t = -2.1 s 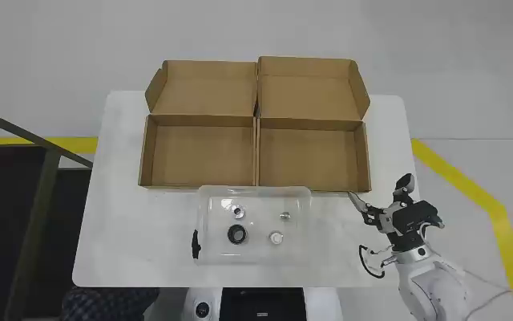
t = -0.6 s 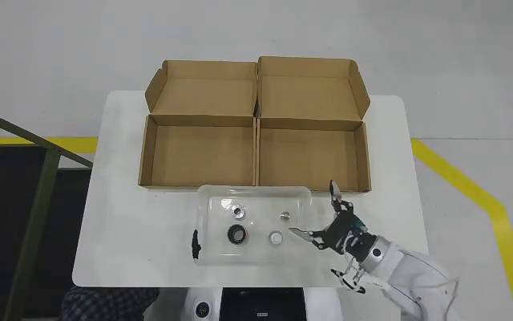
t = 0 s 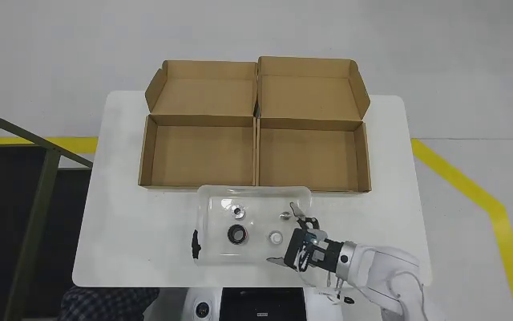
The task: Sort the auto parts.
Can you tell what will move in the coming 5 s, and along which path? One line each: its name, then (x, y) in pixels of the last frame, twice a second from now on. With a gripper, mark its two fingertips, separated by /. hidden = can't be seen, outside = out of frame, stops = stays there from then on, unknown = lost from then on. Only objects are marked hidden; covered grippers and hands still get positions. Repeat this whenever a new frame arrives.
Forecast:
white plastic bottle: (276, 238) (276, 238) (276, 238) (276, 238) (275, 234) (274, 222) (278, 198) (288, 175) (291, 164) (289, 159) (285, 154)
robot's right gripper: (267, 263)/(288, 206) (265, 264)/(282, 210) (267, 255)/(279, 217) (267, 249)/(275, 224) (267, 243)/(271, 228) (263, 230)/(270, 215) (273, 205)/(280, 190) (284, 179)/(292, 163) (288, 170)/(295, 153) (279, 167)/(288, 150) (272, 160)/(282, 146)

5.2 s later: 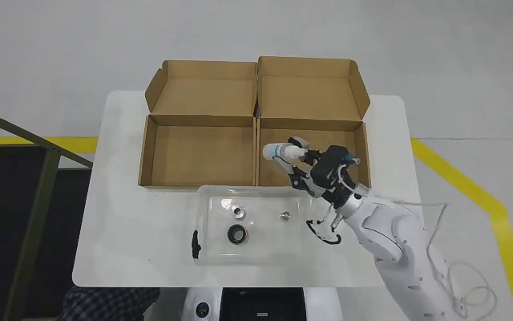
white plastic bottle: (283, 152) (281, 147) (278, 144) stops
robot's right gripper: (274, 156)/(285, 143) (273, 149)/(283, 139) (271, 144)/(280, 135) (268, 143)/(277, 134) (260, 154)/(288, 127) (258, 172)/(293, 127) (254, 231)/(274, 175) (273, 247)/(287, 193) (276, 242)/(289, 195) (278, 236)/(287, 200) (279, 222)/(281, 214)

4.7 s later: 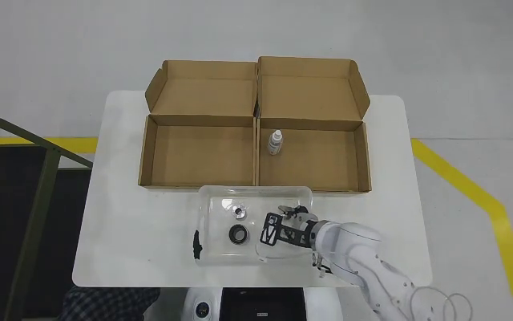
small metal part with yellowish end: (285, 216) (275, 218) (255, 221) (246, 207) (264, 174) (281, 162) (281, 164) (287, 161) (301, 156) (298, 155) (296, 153)
robot's right gripper: (278, 229)/(284, 206) (275, 223)/(276, 214) (251, 230)/(253, 221) (240, 213)/(243, 203) (264, 176)/(267, 166) (284, 163)/(287, 153) (277, 167)/(281, 158) (285, 164)/(290, 156) (294, 155)/(299, 149) (290, 154)/(295, 149) (290, 156)/(294, 150)

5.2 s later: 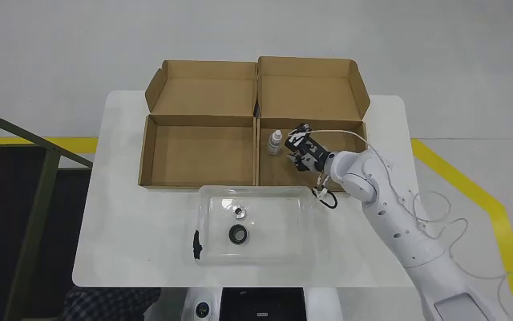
robot's right gripper: (287, 157)/(295, 147) (279, 168)/(310, 130) (261, 203)/(288, 152) (241, 229)/(262, 175) (233, 228)/(244, 191) (235, 223)/(241, 197) (243, 221)/(248, 196) (240, 223)/(245, 198) (235, 225)/(239, 200) (233, 220)/(235, 206) (226, 218)/(229, 203)

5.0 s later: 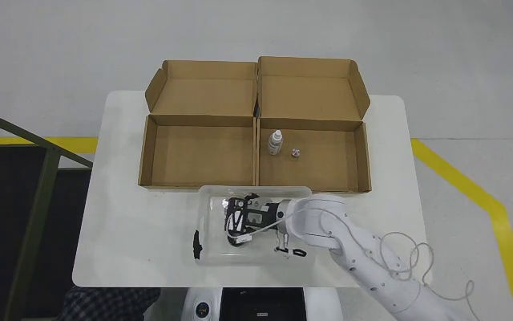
silver metal bushing: (232, 211) (230, 201) (246, 177) (263, 165) (264, 164) (253, 165) hidden hidden hidden hidden hidden
robot's right gripper: (226, 218)/(229, 203) (222, 211)/(225, 194) (237, 184)/(243, 166) (256, 172)/(263, 154) (256, 172)/(263, 154) (244, 172)/(252, 155) (231, 167)/(239, 153) (227, 163)/(234, 150) stops

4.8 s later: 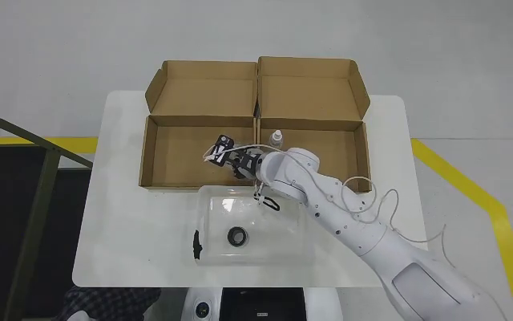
black ring bearing: (236, 236) (236, 236) (236, 236) (236, 236) (236, 236) (236, 236) (236, 236) (235, 236) (230, 233) (229, 221) (227, 208)
robot's right gripper: (227, 166)/(235, 150) (219, 166)/(228, 148) (210, 191)/(218, 167) (222, 224)/(228, 195) (234, 253)/(238, 222) (237, 253)/(241, 218) (234, 255)/(239, 214) (230, 251)/(233, 224) (225, 248)/(227, 225) (220, 240)/(224, 215) (220, 222)/(226, 195)

